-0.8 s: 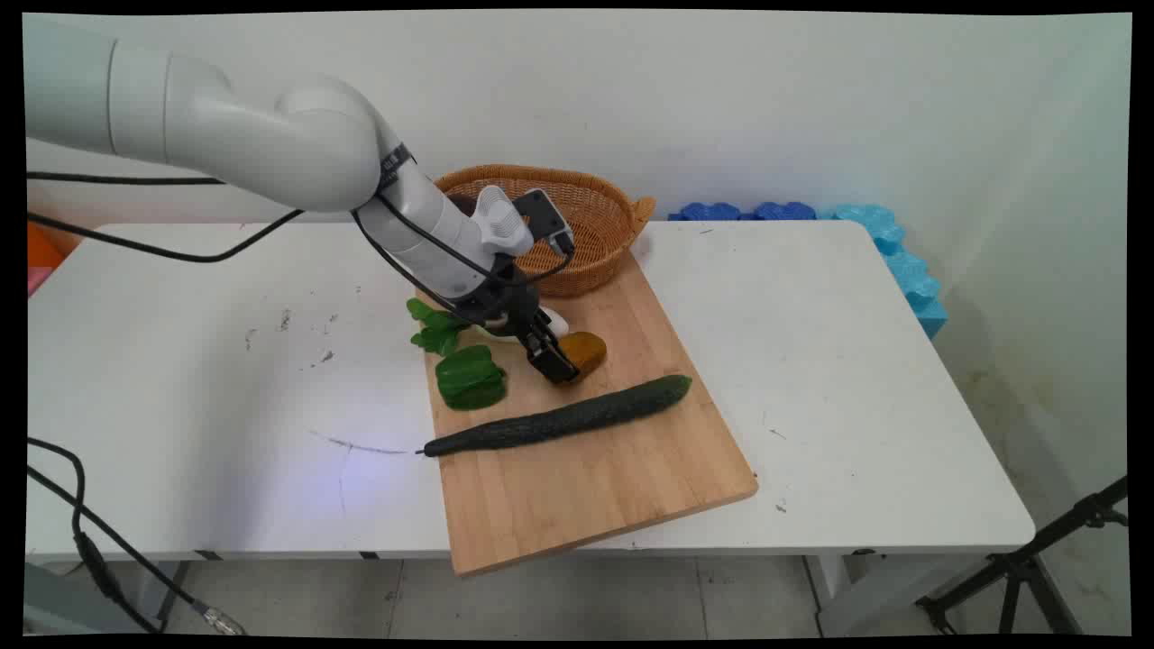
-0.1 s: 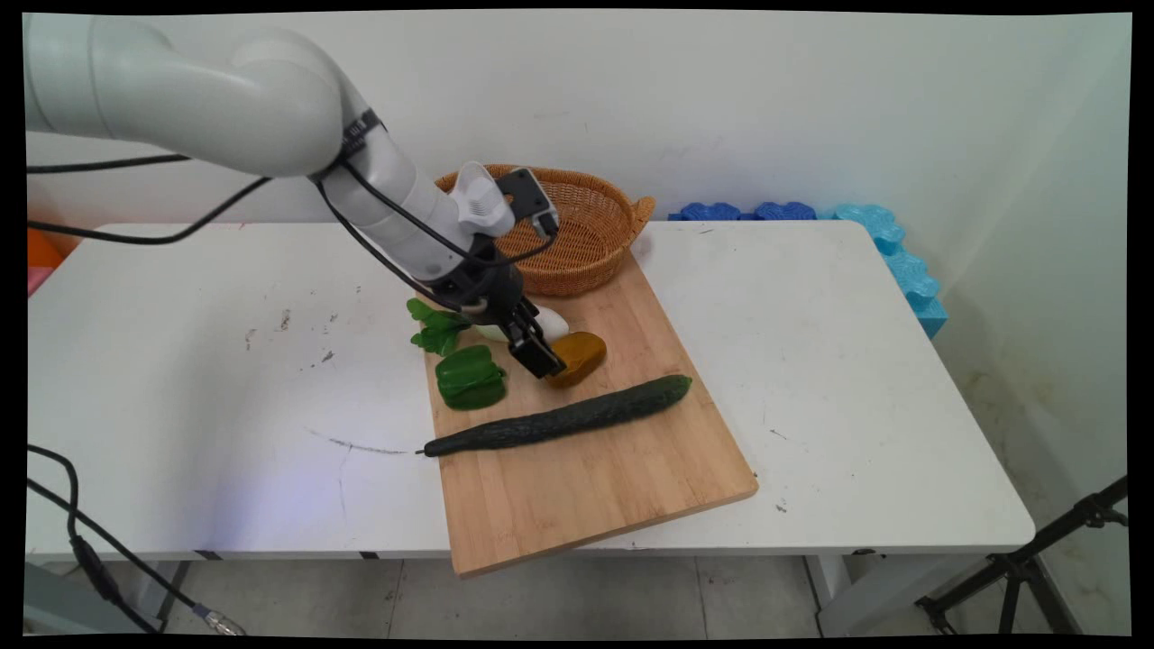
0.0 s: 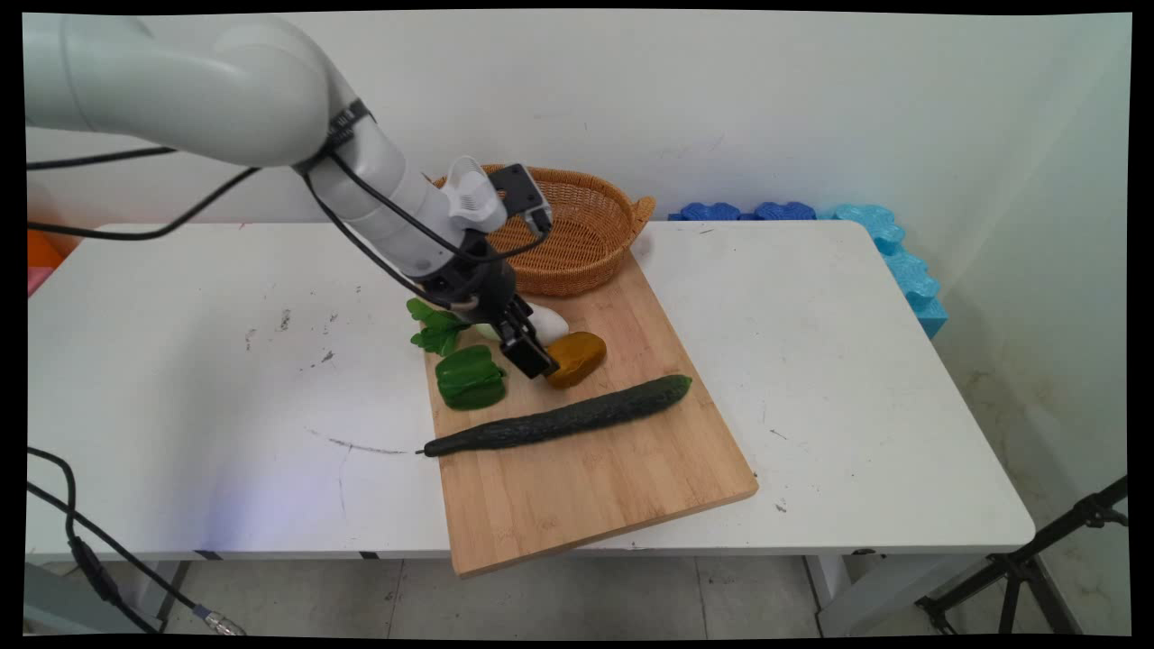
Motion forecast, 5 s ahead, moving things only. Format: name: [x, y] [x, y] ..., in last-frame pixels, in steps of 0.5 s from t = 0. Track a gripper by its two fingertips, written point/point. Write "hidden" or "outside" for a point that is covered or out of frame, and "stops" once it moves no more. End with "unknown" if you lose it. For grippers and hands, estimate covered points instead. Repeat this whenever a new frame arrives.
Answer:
long dark green cucumber: [561, 418] [561, 418] [561, 418] [560, 418] [559, 418] [566, 415] [578, 388] [592, 336] [593, 281] [567, 230] [520, 196]
black robot gripper: [537, 379]/[555, 368] [518, 404]/[538, 390] [502, 427]/[523, 411] [508, 437]/[528, 421] [514, 446]/[533, 432] [521, 445]/[539, 430] [532, 416]/[550, 401] [543, 361]/[561, 347] [541, 304]/[559, 290] [510, 250]/[531, 238] [464, 208]/[486, 199]

